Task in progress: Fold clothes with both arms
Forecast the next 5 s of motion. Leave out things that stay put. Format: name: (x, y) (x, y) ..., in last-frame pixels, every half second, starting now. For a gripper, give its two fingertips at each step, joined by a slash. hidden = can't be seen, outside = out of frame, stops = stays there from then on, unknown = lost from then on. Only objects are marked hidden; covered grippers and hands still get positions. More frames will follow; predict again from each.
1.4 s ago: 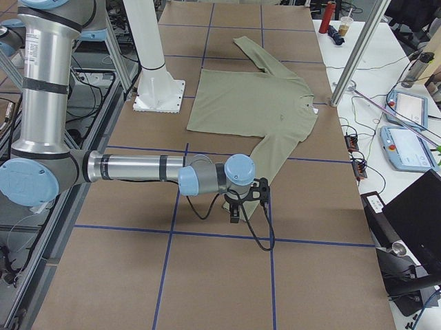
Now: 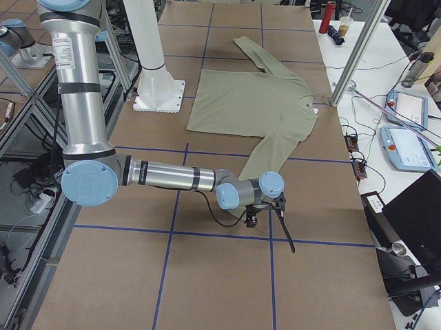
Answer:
olive green long-sleeve shirt: (257, 113) (257, 113) (257, 113) (257, 113) (257, 113) (257, 112) (257, 111) (256, 106) (255, 102) stops
robot's right gripper: (246, 202)/(246, 222) (245, 205)/(245, 224) (244, 209)/(243, 224) (243, 212)/(243, 224) (243, 214)/(243, 221) (248, 212)/(248, 212) (254, 178)/(254, 178) (263, 114)/(263, 115) (270, 72)/(270, 73) (263, 63)/(263, 63) (263, 59)/(262, 65)

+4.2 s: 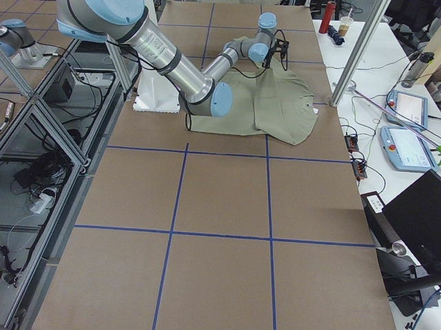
robot's left gripper: outside/(252, 2) outside/(252, 2) (251, 9)/(249, 12) (252, 22)/(251, 26) (249, 30)/(248, 34) (247, 33)/(246, 37) (246, 34)/(245, 38) (245, 36)/(244, 39) stops
robot's right gripper: (266, 66)/(266, 66) (263, 63)/(262, 63) (264, 56)/(261, 65) (273, 75)/(267, 88) (279, 100)/(273, 114) (278, 107)/(272, 122) (277, 109)/(272, 124) (277, 108)/(272, 123) (277, 107)/(272, 122) stops

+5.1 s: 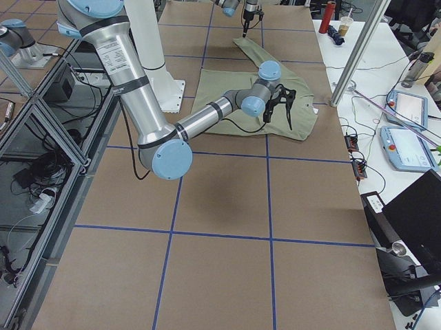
robot's left gripper: (243, 38)/(243, 38) (242, 37)/(242, 38) (242, 37)/(241, 39) (242, 37)/(242, 40) (243, 37)/(242, 40) (242, 38)/(242, 40) (242, 39)/(242, 39) (245, 39)/(245, 39) (249, 48)/(249, 48) (250, 70)/(250, 70) (261, 98)/(261, 98)
robot's right gripper: (274, 106)/(269, 121) (274, 106)/(269, 122) (274, 106)/(268, 122) (274, 106)/(268, 122) (273, 107)/(268, 122) (274, 107)/(268, 123) (272, 107)/(267, 123) (272, 110)/(266, 126) (273, 129)/(267, 147) (268, 143)/(262, 163) (267, 146)/(260, 166)

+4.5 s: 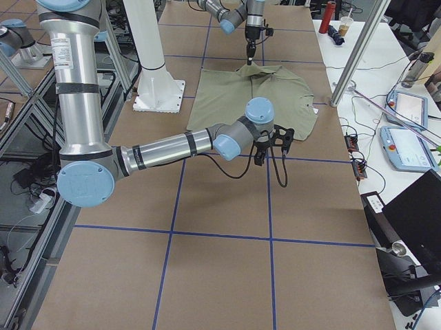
robot's left gripper: (250, 71)/(250, 71) (261, 98)/(261, 98) (254, 110)/(255, 111) (246, 108)/(250, 110) (238, 90)/(241, 92) (237, 82)/(240, 84) stops
robot's right gripper: (268, 143)/(262, 163) (267, 146)/(260, 166) (267, 146)/(260, 166) (264, 144)/(257, 164) (249, 131)/(242, 148) (223, 114)/(216, 128) (201, 112)/(191, 123) (196, 118)/(186, 128) (195, 120)/(185, 130) (193, 125)/(184, 133) (188, 126)/(187, 128)

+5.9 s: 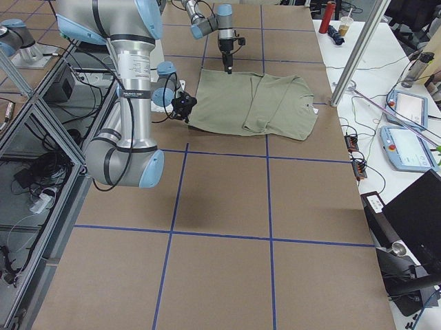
olive green long-sleeve shirt: (253, 105) (253, 105) (253, 105) (253, 105) (253, 105) (253, 103) (256, 103) (260, 103) (263, 103) (268, 103) (272, 103)
robot's left gripper: (219, 72)/(222, 76) (208, 68)/(211, 73) (203, 69)/(206, 75) (203, 69)/(205, 74) (202, 72)/(203, 73) (197, 68)/(197, 69) (193, 56)/(193, 56) (203, 50)/(203, 50) (235, 54)/(235, 54) (262, 57)/(262, 57) (275, 63)/(275, 64)
robot's right gripper: (188, 122)/(187, 122) (188, 122)/(188, 122) (189, 122)/(189, 122) (189, 121)/(189, 122) (190, 121)/(190, 121) (192, 117)/(191, 117) (187, 110)/(187, 110) (200, 105)/(200, 105) (235, 107)/(235, 108) (269, 117)/(269, 117) (289, 127)/(289, 127)

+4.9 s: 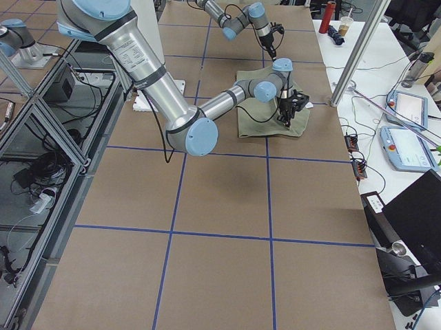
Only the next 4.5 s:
robot's left gripper: (274, 63)/(274, 63) (279, 65)/(280, 65) (282, 67)/(282, 67) (283, 64)/(285, 66) (283, 61)/(285, 63) stops
robot's right gripper: (288, 127)/(287, 127) (294, 129)/(293, 129) (294, 128)/(294, 129) (299, 121)/(293, 129) (277, 122)/(269, 132) (254, 124)/(245, 133) (245, 130)/(237, 138) (242, 132)/(240, 133) (239, 127)/(239, 127) (243, 130)/(240, 133)

